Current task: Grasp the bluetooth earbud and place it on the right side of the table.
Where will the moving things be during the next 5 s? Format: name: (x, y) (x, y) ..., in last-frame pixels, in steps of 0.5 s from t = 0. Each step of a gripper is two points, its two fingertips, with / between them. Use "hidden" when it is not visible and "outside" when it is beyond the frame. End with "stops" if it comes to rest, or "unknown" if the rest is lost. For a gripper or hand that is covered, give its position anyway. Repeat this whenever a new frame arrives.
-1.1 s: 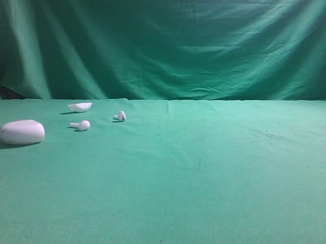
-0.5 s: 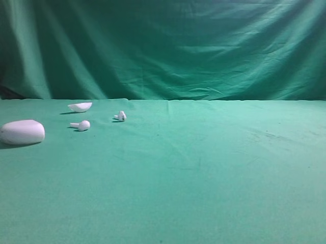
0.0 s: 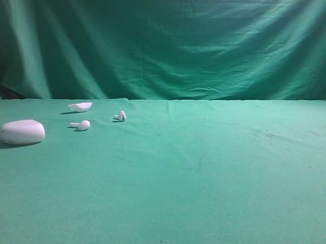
white bluetooth earbud: (121, 116) (121, 116) (121, 116) (121, 116) (121, 116) (121, 116) (121, 115) (125, 102) (177, 29) (299, 32) hidden
black robot gripper: outside outside outside (247, 24)/(257, 26) (193, 60)/(210, 60) (138, 97)/(163, 94) (108, 120)/(132, 117) (121, 107)/(131, 105) (173, 31)/(183, 30) (299, 45)/(311, 42) (324, 120)/(325, 118)

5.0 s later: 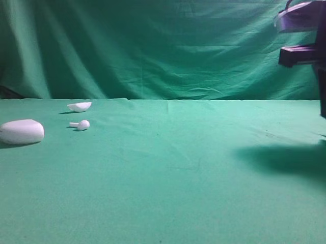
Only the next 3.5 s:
black robot gripper: (325, 118)/(325, 116) (317, 134)/(325, 131) (303, 125)/(325, 121) outside outside outside outside outside

